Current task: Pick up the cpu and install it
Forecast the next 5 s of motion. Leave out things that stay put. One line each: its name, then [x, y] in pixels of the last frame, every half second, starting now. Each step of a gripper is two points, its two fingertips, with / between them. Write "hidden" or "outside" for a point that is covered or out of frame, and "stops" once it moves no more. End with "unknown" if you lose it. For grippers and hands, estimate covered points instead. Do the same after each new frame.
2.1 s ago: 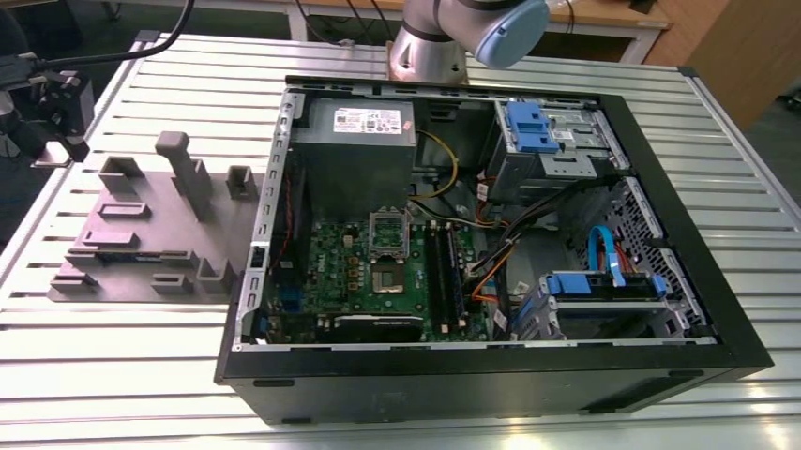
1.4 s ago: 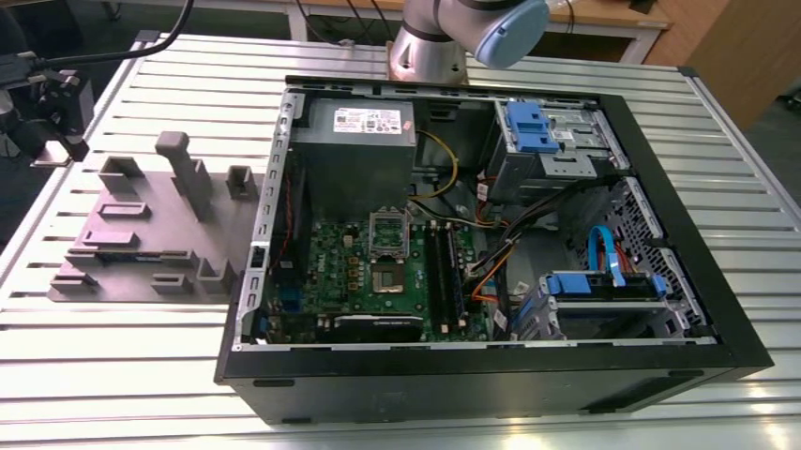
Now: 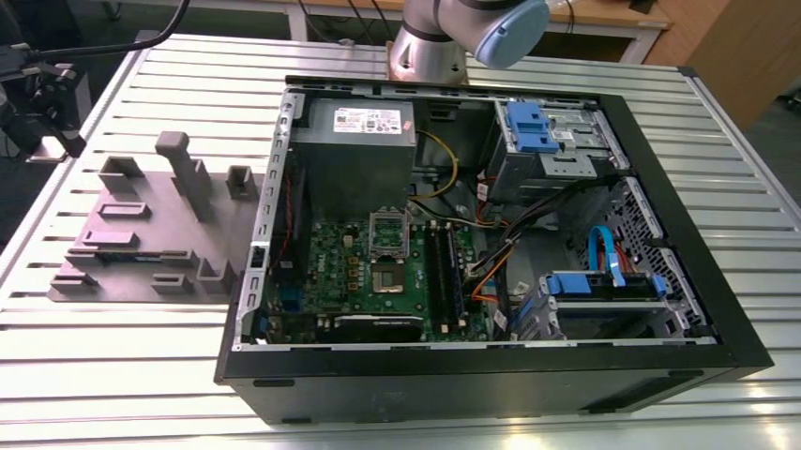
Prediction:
silver square CPU: [48, 149] [46, 147] [40, 140] [33, 130] [21, 116] [14, 107] [14, 104] [17, 104] [20, 104] stops
gripper: [77, 156]/[39, 154] [76, 155]/[38, 153] [71, 148]/[32, 146] [63, 138]/[23, 136] [51, 122]/[9, 120] [44, 113]/[1, 111] [44, 112]/[0, 110] [49, 112]/[6, 110] [53, 112]/[10, 110] stops

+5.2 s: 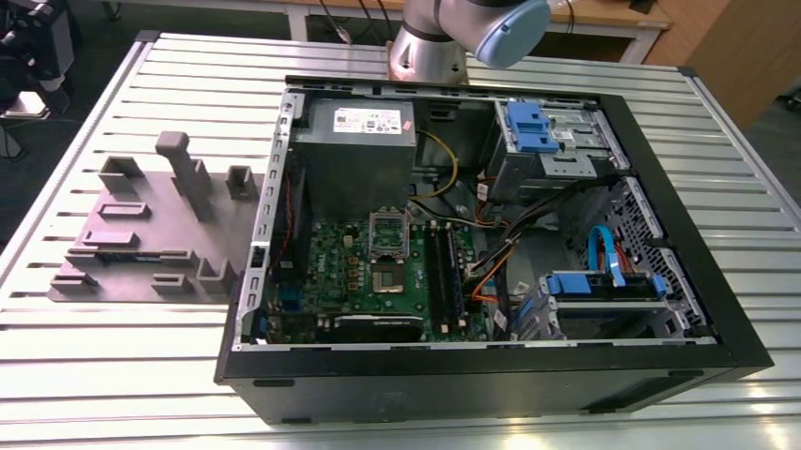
silver square CPU: [28, 105] [31, 105] [35, 105] [40, 105] [44, 105] [48, 105] [53, 106] [57, 106] [61, 106] stops
gripper: [59, 113]/[16, 110] [62, 113]/[19, 110] [66, 113]/[23, 110] [70, 113]/[27, 110] [74, 113]/[31, 111] [79, 113]/[36, 111] [83, 113]/[41, 111] [88, 113]/[45, 111] [92, 114]/[49, 111] stops

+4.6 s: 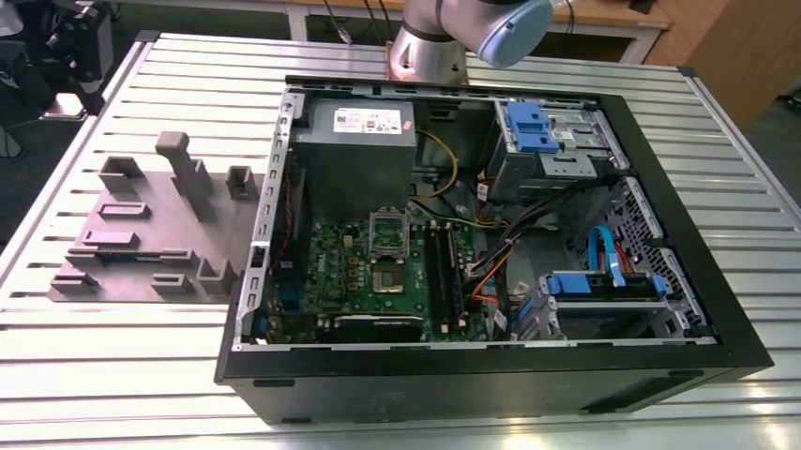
silver square CPU: [66, 106] [68, 106] [70, 106] [72, 106] [73, 106] [75, 108] [77, 108] [80, 108] [84, 108] [89, 108] [93, 108]
gripper: [95, 114]/[52, 111] [97, 114]/[54, 111] [99, 114]/[56, 111] [100, 114]/[58, 111] [101, 114]/[59, 111] [103, 114]/[61, 111] [105, 114]/[63, 111] [108, 114]/[66, 112] [112, 114]/[70, 112] [117, 114]/[74, 112] [121, 114]/[79, 112]

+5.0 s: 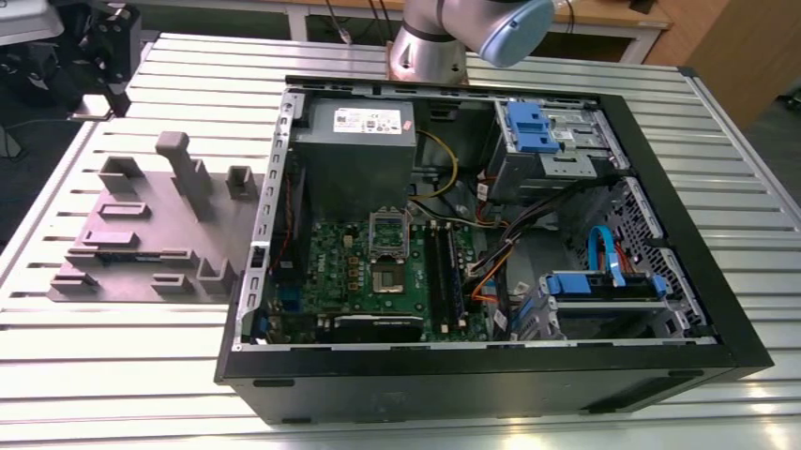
silver square CPU: [93, 108] [93, 108] [93, 108] [93, 108] [95, 108] [101, 108] [109, 108] [116, 108] [121, 108] [128, 108] [133, 109]
gripper: [121, 114]/[79, 112] [122, 114]/[79, 112] [122, 114]/[80, 112] [122, 114]/[80, 112] [123, 114]/[81, 112] [130, 115]/[88, 112] [138, 115]/[96, 112] [143, 115]/[102, 113] [149, 115]/[107, 113] [155, 115]/[114, 113] [161, 116]/[119, 113]

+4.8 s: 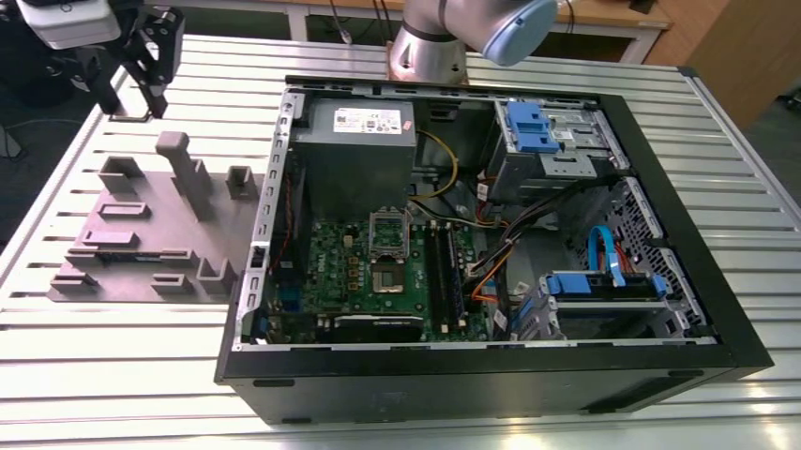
silver square CPU: [131, 109] [136, 109] [141, 109] [145, 109] [148, 110] [153, 111] [155, 113] [155, 114] [155, 114] [158, 114] [164, 114]
gripper: [158, 115]/[117, 113] [164, 116]/[122, 113] [168, 116]/[127, 113] [172, 116]/[131, 113] [181, 116]/[140, 114] stops

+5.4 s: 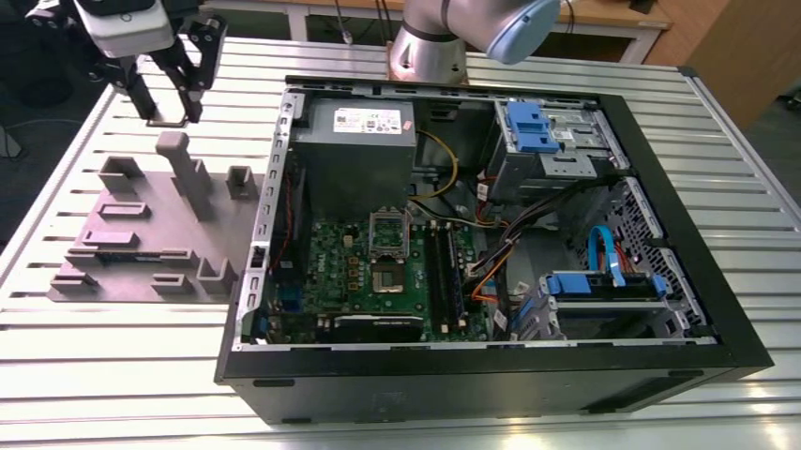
silver square CPU: [168, 114] [172, 118] [177, 122] [186, 125] [201, 126] [220, 128] [242, 129] [255, 129] [267, 129] [276, 131] [279, 135]
gripper: [196, 120]/[155, 118] [201, 124]/[160, 121] [202, 129]/[160, 127] [214, 130]/[173, 128] [229, 131]/[188, 129] [248, 133]/[208, 130] [267, 134]/[227, 131] [283, 134]/[243, 132] [294, 135]/[255, 132] [301, 136]/[262, 133] [302, 143]/[262, 140]

